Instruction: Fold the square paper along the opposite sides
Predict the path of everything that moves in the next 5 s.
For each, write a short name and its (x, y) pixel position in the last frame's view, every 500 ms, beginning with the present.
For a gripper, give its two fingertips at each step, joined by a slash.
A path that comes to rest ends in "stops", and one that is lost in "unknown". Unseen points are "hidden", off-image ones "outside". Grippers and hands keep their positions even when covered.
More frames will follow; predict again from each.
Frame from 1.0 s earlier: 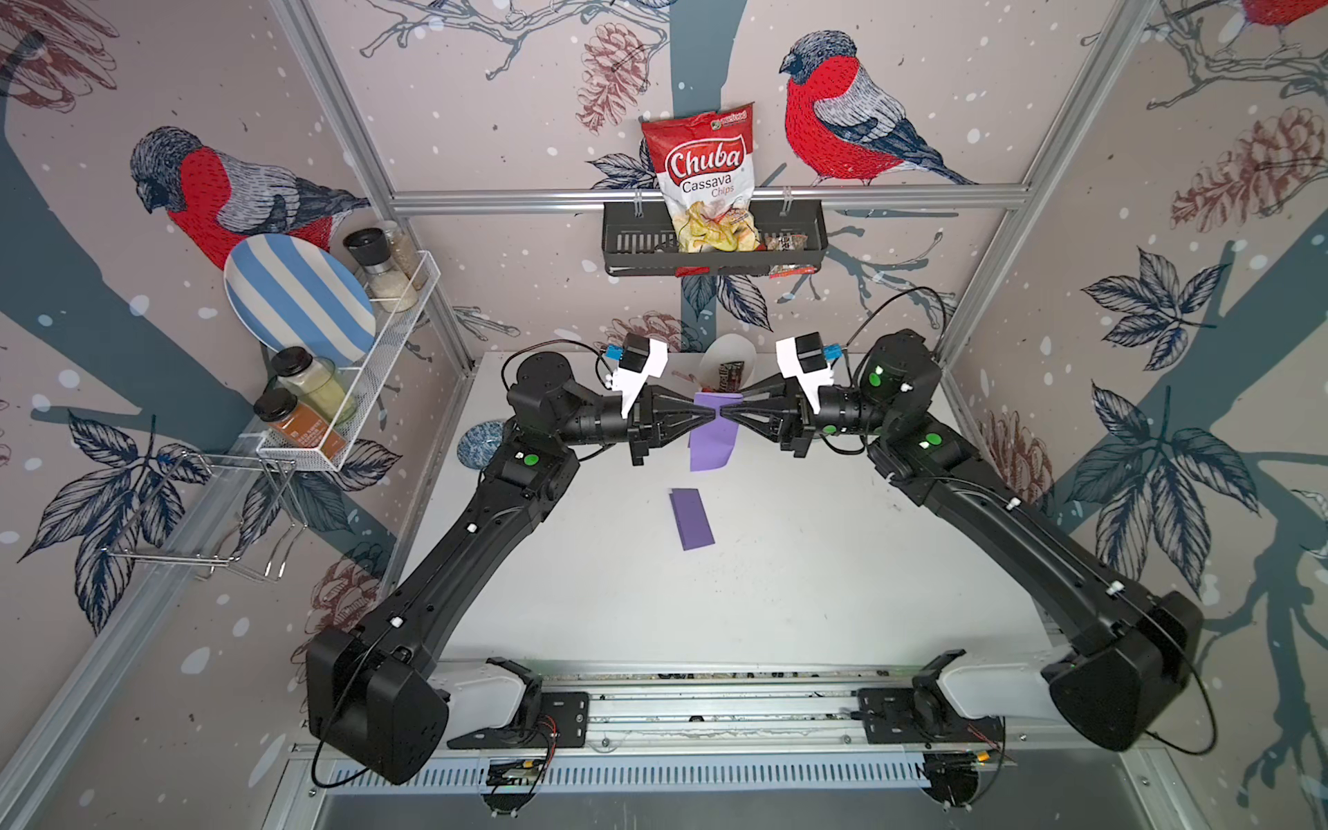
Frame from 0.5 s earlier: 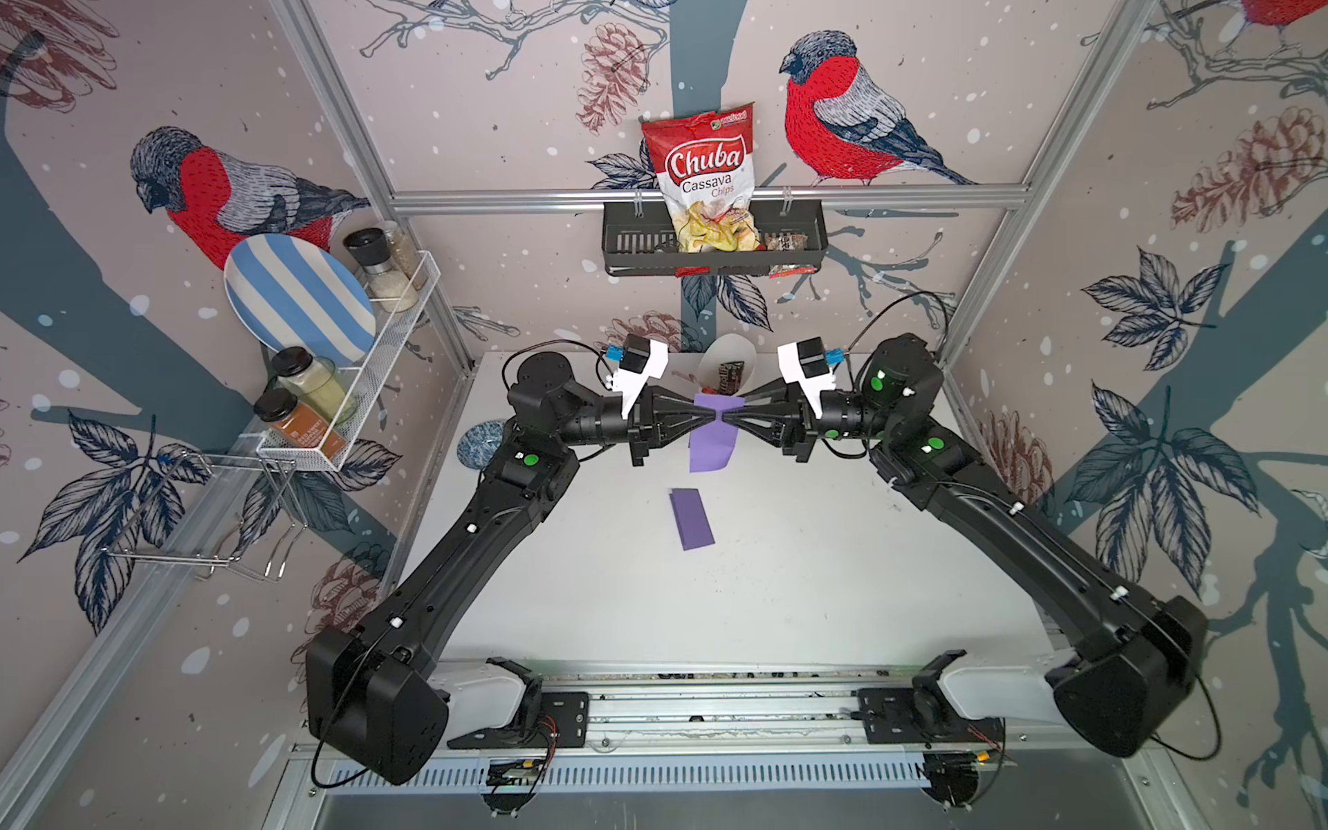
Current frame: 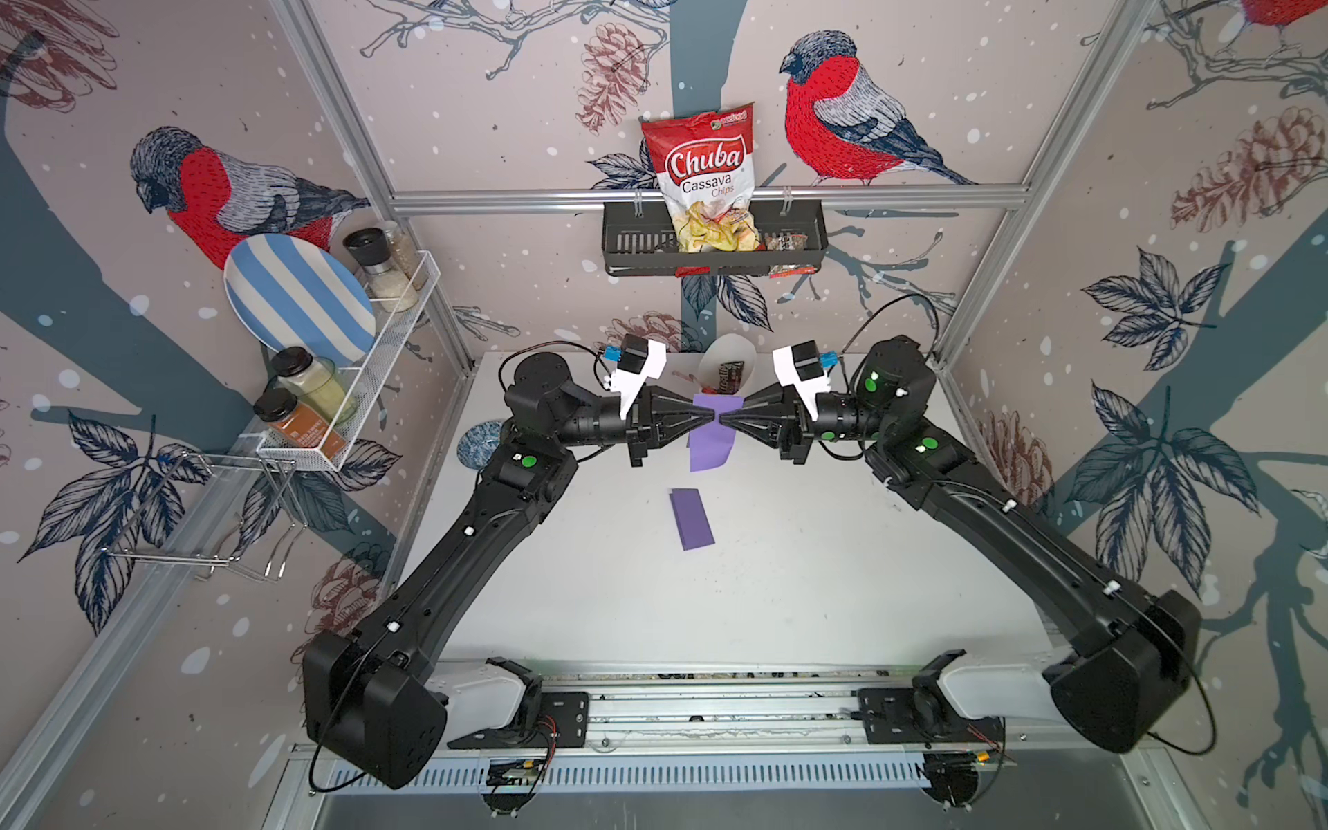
robot's right gripper: (721, 418)/(720, 412) (722, 427)/(721, 419) (719, 428)/(719, 427) (718, 430)/(718, 427) (717, 443)/(715, 429) (718, 443)/(718, 442) (718, 449)/(718, 446) (718, 449)/(718, 446) (718, 450)/(718, 450) (723, 463)/(723, 438) (751, 423)/(754, 386)

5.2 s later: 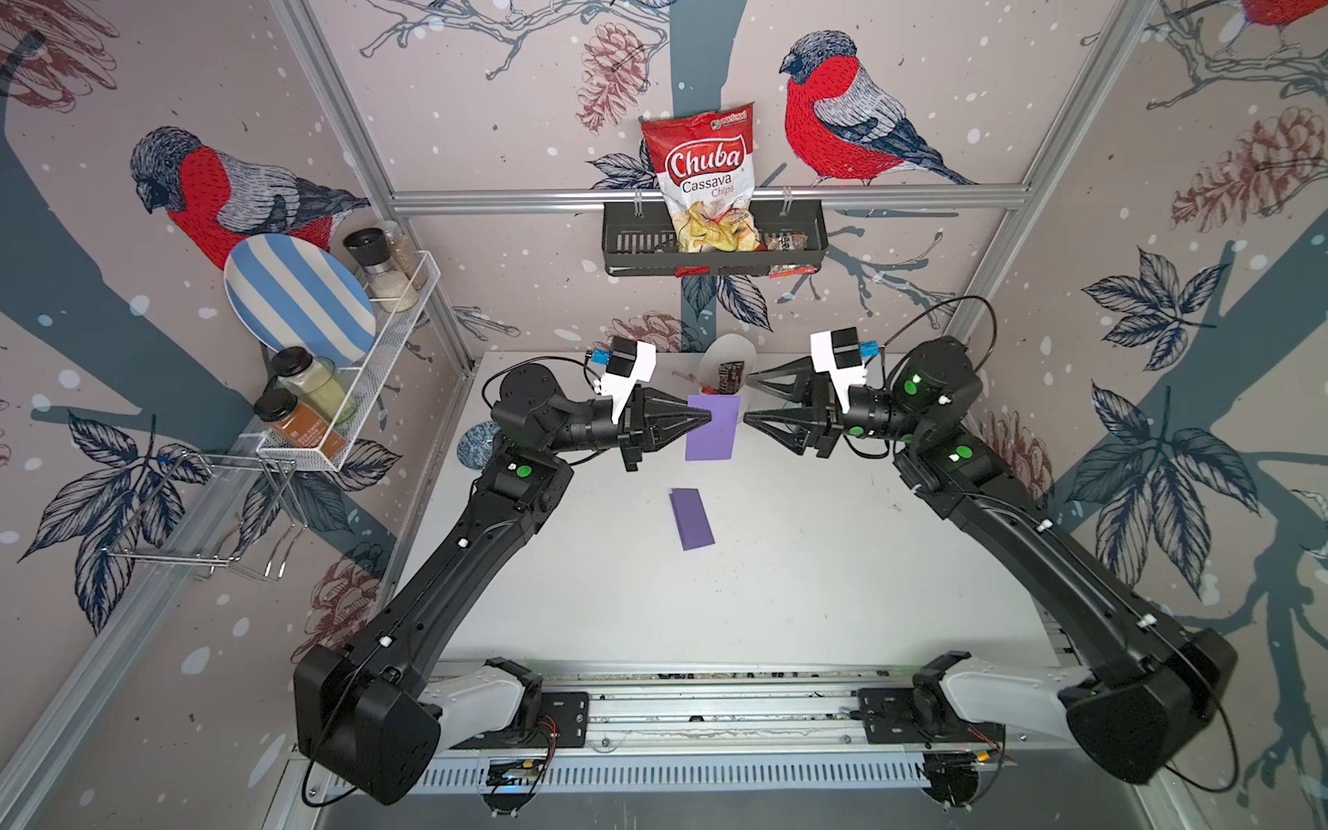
purple folded paper: (712, 427) (715, 430) (716, 430) (716, 430) (723, 447) (734, 476) (740, 496) stops
robot's left gripper: (709, 414)/(709, 415) (711, 415)/(711, 416) (712, 415)/(712, 416) (712, 414)/(712, 415) (723, 422)/(723, 423) (747, 467)/(748, 467) (737, 491)/(738, 491) (721, 495)/(739, 490) (709, 469)/(749, 464) (612, 383)/(666, 379) (512, 471)/(562, 461)
robot's right gripper: (746, 416)/(748, 380) (735, 418)/(733, 389) (730, 412)/(729, 396) (729, 407)/(729, 403) (764, 404)/(807, 378) (821, 405)/(874, 400) (814, 410)/(864, 405) (811, 411)/(860, 406) (811, 411)/(859, 406) (853, 415)/(904, 425) (897, 450)/(948, 471)

